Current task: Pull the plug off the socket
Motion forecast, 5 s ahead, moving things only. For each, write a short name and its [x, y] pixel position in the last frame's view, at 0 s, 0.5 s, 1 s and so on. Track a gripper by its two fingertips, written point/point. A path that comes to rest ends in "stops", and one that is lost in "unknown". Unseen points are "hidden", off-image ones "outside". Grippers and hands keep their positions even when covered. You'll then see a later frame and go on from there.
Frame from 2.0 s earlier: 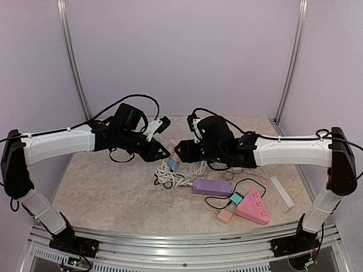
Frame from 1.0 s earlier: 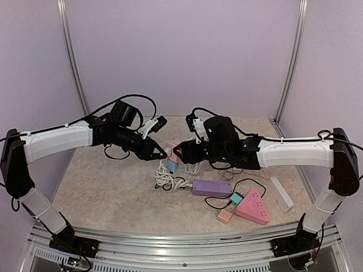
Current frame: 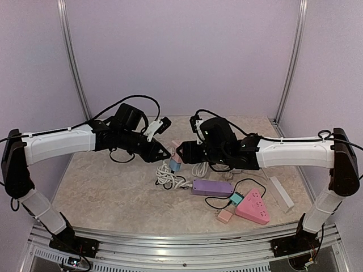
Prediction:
pink cube socket: [179, 152] [180, 151] [182, 150] [183, 146] [186, 137] [196, 127] [199, 125] [201, 126] [197, 123] [188, 130] [178, 134]
blue charger plug: [175, 165] [177, 165] [180, 164] [181, 160] [184, 151] [192, 141] [194, 139] [196, 140] [190, 137] [182, 144] [172, 148]
white plug: [170, 152] [170, 153] [170, 153] [165, 150] [157, 146] [157, 164] [149, 175] stops
purple power strip: [212, 188] [213, 188] [213, 188] [211, 186] [206, 183] [206, 188] [203, 189] stops
tied white cord bundle: [205, 161] [207, 161] [210, 161] [212, 158] [215, 150] [224, 143] [226, 143] [228, 146] [221, 144] [214, 150] [202, 153]
robot's left gripper: [167, 154]/[169, 156] [165, 152]/[167, 153] [167, 155]/[169, 157] [166, 154]/[168, 156] [152, 150]/[155, 149] [156, 172]/[159, 171] [147, 177]/[159, 173] [123, 153]/[142, 149] [146, 122]/[157, 126] [162, 139]/[174, 149] [164, 143]/[173, 151]
robot's right gripper: [178, 150]/[192, 148] [176, 148]/[189, 146] [182, 147]/[196, 147] [183, 147]/[197, 147] [186, 133]/[201, 133] [197, 121]/[212, 122] [200, 123]/[214, 124] [202, 124]/[216, 125] [200, 121]/[212, 123] [189, 131]/[201, 133] [180, 132]/[193, 134]

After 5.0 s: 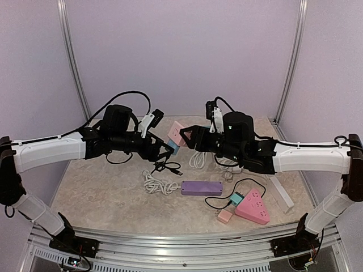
pink cube socket: [178, 134] [175, 136] [175, 136] [175, 136] [174, 135] [172, 134] [170, 133] [167, 136] [168, 138] stops
blue charger plug: [172, 147] [170, 150] [169, 150] [169, 149] [168, 149] [167, 148] [164, 147] [162, 149] [163, 150] stops
tied white cord bundle: [202, 152] [200, 155] [200, 155] [200, 155] [200, 155] [198, 153] [195, 152] [194, 152] [194, 154] [192, 155] [192, 157]
robot's left gripper: [163, 143]/[174, 151] [165, 144]/[174, 151] [165, 148]/[173, 154] [166, 148]/[173, 154] [166, 149]/[173, 154] [165, 148]/[171, 154] [163, 147]/[169, 153] [161, 149]/[166, 155] [162, 150]/[168, 157] [160, 152]/[166, 158] [160, 153]/[165, 159]
robot's right gripper: [181, 132]/[193, 133] [177, 134]/[190, 136] [177, 133]/[190, 135] [177, 133]/[189, 135] [176, 133]/[188, 135] [174, 132]/[187, 133] [174, 131]/[185, 134] [168, 135]/[181, 135] [171, 135]/[183, 136] [171, 138]/[182, 140] [172, 138]/[183, 140]

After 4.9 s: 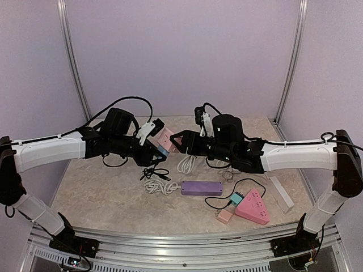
pink cube socket: [168, 140] [169, 144] [172, 138] [173, 139] [174, 139] [175, 139] [175, 138] [176, 138] [177, 138] stops
blue charger plug: [162, 152] [163, 155] [166, 150] [166, 151] [167, 151] [168, 152] [168, 150] [167, 150] [168, 150] stops
tied white cord bundle: [192, 157] [196, 159] [197, 156] [199, 158] [199, 158] [200, 159] [200, 157] [199, 158] [201, 159] [203, 160] [204, 161]
robot's left gripper: [159, 152]/[165, 158] [161, 154]/[167, 162] [163, 150]/[168, 156] [164, 150]/[170, 157] [164, 151]/[169, 158] [165, 151]/[170, 157] [165, 149]/[171, 156] [164, 149]/[170, 156] [164, 146]/[169, 153] [166, 147]/[171, 154] [166, 149]/[172, 155]
robot's right gripper: [172, 138]/[183, 140] [173, 140]/[185, 142] [176, 136]/[188, 138] [177, 136]/[190, 139] [177, 137]/[189, 140] [179, 138]/[191, 141] [180, 135]/[192, 138] [180, 136]/[192, 139] [181, 133]/[193, 138] [183, 133]/[194, 138] [183, 135]/[195, 140]

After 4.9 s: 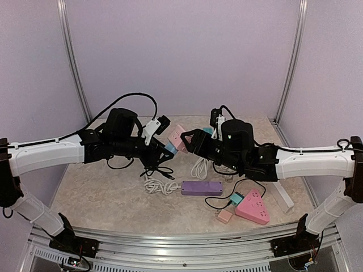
pink cube socket: [179, 138] [179, 137] [179, 137] [182, 139] [183, 139] [183, 139] [185, 137] [190, 134] [198, 131] [201, 130] [198, 134]
blue charger plug: [171, 150] [171, 149] [171, 149] [174, 151] [175, 151] [175, 151] [173, 151] [171, 151] [168, 152] [165, 159] [166, 170]
tied white cord bundle: [204, 161] [205, 160] [205, 160] [208, 162] [210, 162] [209, 161] [211, 161] [216, 161] [225, 158] stops
robot's left gripper: [166, 148]/[172, 155] [167, 149]/[173, 156] [166, 148]/[173, 154] [169, 151]/[175, 156] [171, 151]/[177, 158] [170, 150]/[176, 157] [170, 151]/[176, 157] [166, 151]/[172, 157] [163, 150]/[170, 156] [161, 160]/[168, 164] [159, 162]/[171, 168]
robot's right gripper: [183, 135]/[195, 140] [183, 134]/[195, 139] [183, 133]/[195, 138] [186, 135]/[198, 141] [187, 136]/[200, 141] [187, 135]/[199, 139] [187, 135]/[200, 141] [196, 129]/[209, 135] [197, 130]/[210, 135] [203, 126]/[216, 132] [200, 130]/[213, 135]

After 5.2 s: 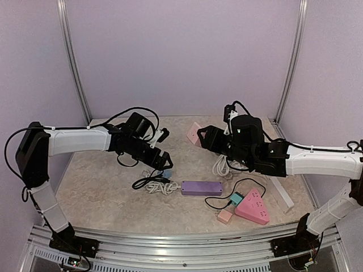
pink cube socket: [197, 135] [186, 134] [167, 131] [159, 135] [158, 135] [163, 141] [160, 140] [159, 135] [160, 139] stops
tied white cord bundle: [225, 160] [213, 156] [195, 153] [187, 156] [186, 156] [190, 160] [190, 166] [189, 171] [189, 179] [189, 181] [190, 183]
robot's left gripper: [157, 160]/[172, 166] [152, 130]/[164, 141] [157, 136]/[171, 145] [155, 139]/[169, 146] [156, 140]/[166, 145] [160, 145]/[168, 151] [152, 143]/[160, 147] [155, 139]/[157, 139] [157, 144]/[157, 144] stops
robot's right gripper: [199, 131]/[212, 136] [187, 131]/[200, 135] [168, 129]/[182, 132] [160, 133]/[173, 136] [159, 133]/[172, 136] [165, 137]/[179, 141] [188, 121]/[207, 128] [191, 145]/[206, 135] [179, 169]/[189, 154] [177, 166]/[187, 152] [179, 162]/[188, 149]

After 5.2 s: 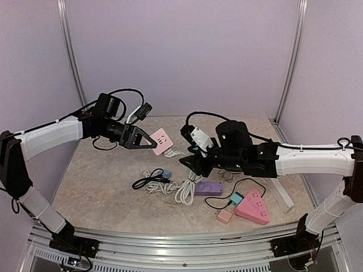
pink cube socket: [161, 142] [161, 141] [162, 140] [164, 141] [166, 141] [165, 140] [165, 140] [166, 141] [165, 142] [163, 146] [165, 151]
robot's left gripper: [158, 145]/[156, 145] [158, 145]/[157, 145] [158, 143]/[157, 143] [159, 142]/[159, 143] [162, 142]/[163, 145] [158, 140]/[159, 142] [159, 141]/[159, 144] [165, 141]/[166, 146] [160, 142]/[161, 145] [158, 145]/[159, 149] [161, 151]/[161, 155]
robot's right gripper: [180, 161]/[188, 151] [181, 157]/[182, 156] [180, 159]/[180, 158] [181, 157]/[182, 156] [185, 158]/[186, 157] [182, 156]/[183, 155] [183, 155]/[184, 155] [189, 156]/[190, 155] [183, 159]/[184, 159] [184, 161]/[192, 151] [179, 169]/[185, 158]

